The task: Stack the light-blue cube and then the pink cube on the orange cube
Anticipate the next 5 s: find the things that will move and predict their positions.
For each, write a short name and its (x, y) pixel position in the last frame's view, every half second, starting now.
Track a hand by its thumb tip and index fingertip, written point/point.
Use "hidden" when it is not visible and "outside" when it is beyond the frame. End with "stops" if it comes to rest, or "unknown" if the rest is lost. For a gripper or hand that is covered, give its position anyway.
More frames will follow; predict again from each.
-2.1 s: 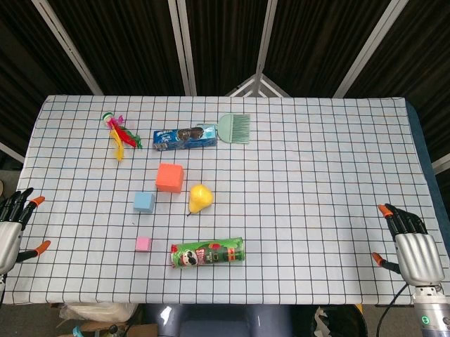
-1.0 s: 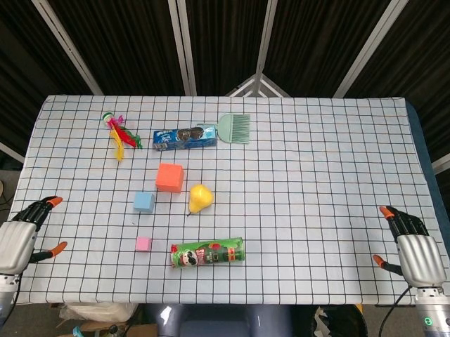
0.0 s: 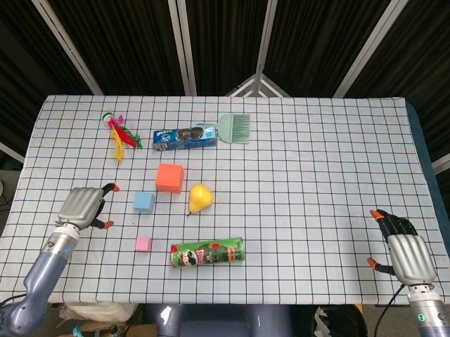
light-blue cube: (144, 202) (144, 202) (144, 202) (144, 202) (144, 202) (144, 202) (144, 203) (145, 203) (145, 202) (138, 192) (140, 177)
left robot hand: (113, 223)/(118, 190) (124, 218)/(128, 189) (129, 216)/(133, 189) (136, 215)/(140, 190) (140, 214)/(145, 191) (142, 213)/(146, 192) (142, 211)/(146, 192) (143, 211)/(147, 192) (143, 209)/(147, 192) (137, 200)/(140, 181) (139, 185)/(141, 166)

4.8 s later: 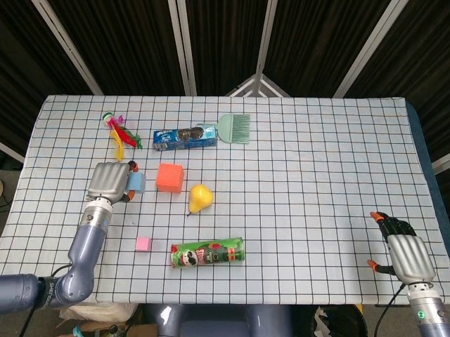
light-blue cube: (135, 183) (148, 168) (158, 167) (164, 168) stops
left robot hand: (134, 191)/(136, 172) (148, 176)/(149, 157) (156, 174)/(159, 155) (163, 176)/(166, 157) (166, 178)/(168, 159) stops
right robot hand: (368, 260)/(371, 213) (373, 260)/(377, 211) (374, 258)/(379, 210) (375, 257)/(382, 209) (377, 258)/(383, 209) stops

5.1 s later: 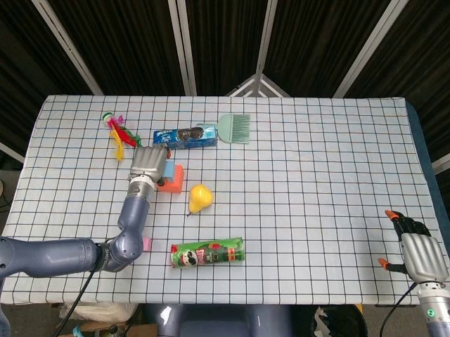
left robot hand: (166, 179)/(169, 157) (160, 182)/(167, 145) (116, 197)/(121, 171) (120, 236)/(128, 216) (134, 255)/(145, 232) (137, 260)/(147, 237) (136, 258)/(145, 236) (133, 254)/(141, 233) (136, 253)/(143, 234) (139, 252)/(145, 234) (139, 250)/(145, 234)

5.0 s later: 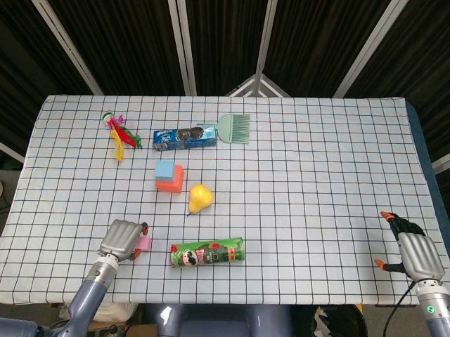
pink cube: (143, 244) (143, 242) (142, 236) (144, 206) (152, 177) (160, 167) (158, 167) (159, 167) stops
left robot hand: (139, 250)/(145, 234) (139, 247)/(143, 234) (138, 242)/(143, 229) (140, 212)/(143, 199) (149, 183)/(151, 170) (157, 173)/(159, 160) (157, 173)/(159, 159) (157, 173)/(159, 159) stops

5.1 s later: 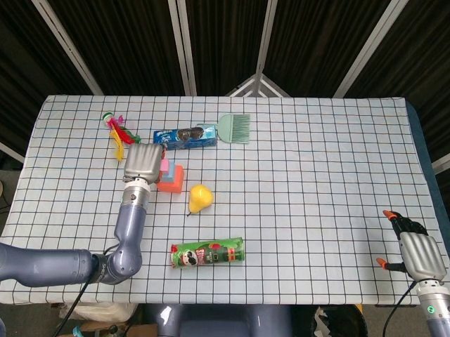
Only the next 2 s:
left robot hand: (161, 172)/(162, 159) (160, 173)/(162, 157) (161, 179)/(165, 147) (124, 186)/(125, 160) (82, 241)/(86, 209)
right robot hand: (377, 258)/(383, 211) (377, 259)/(383, 211) (377, 260)/(384, 212) (376, 260)/(382, 212) (369, 261)/(373, 213)

